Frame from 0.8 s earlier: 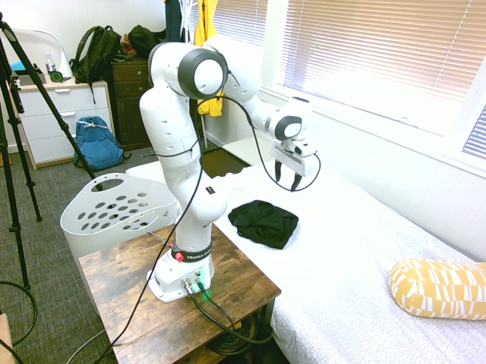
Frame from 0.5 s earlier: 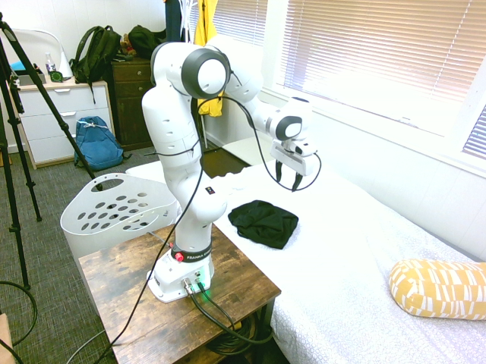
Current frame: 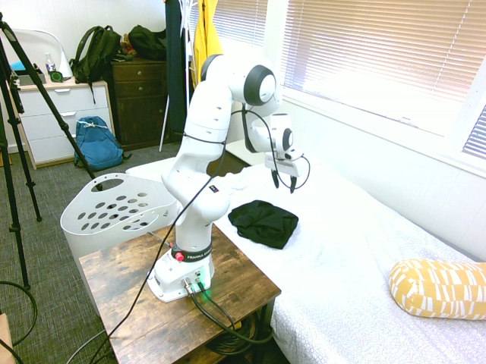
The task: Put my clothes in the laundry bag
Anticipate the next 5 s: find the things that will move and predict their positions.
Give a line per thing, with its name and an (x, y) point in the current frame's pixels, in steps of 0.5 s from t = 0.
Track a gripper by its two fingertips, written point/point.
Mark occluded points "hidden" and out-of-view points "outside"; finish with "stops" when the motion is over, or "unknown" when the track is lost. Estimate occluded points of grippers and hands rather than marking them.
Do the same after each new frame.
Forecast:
black garment: (263, 224) (263, 224) (263, 224) (263, 222) (263, 219) (263, 216) (234, 193) (197, 166) (159, 139) (146, 162) (133, 186)
gripper: (293, 192)/(280, 187) (286, 226)/(275, 218) (285, 235)/(275, 227) (283, 233)/(277, 228) (280, 231)/(279, 229) (282, 210)/(282, 210) (267, 159)/(267, 159) (230, 99)/(230, 99) (176, 89)/(176, 89) (140, 109)/(140, 109) (137, 146)/(137, 146)

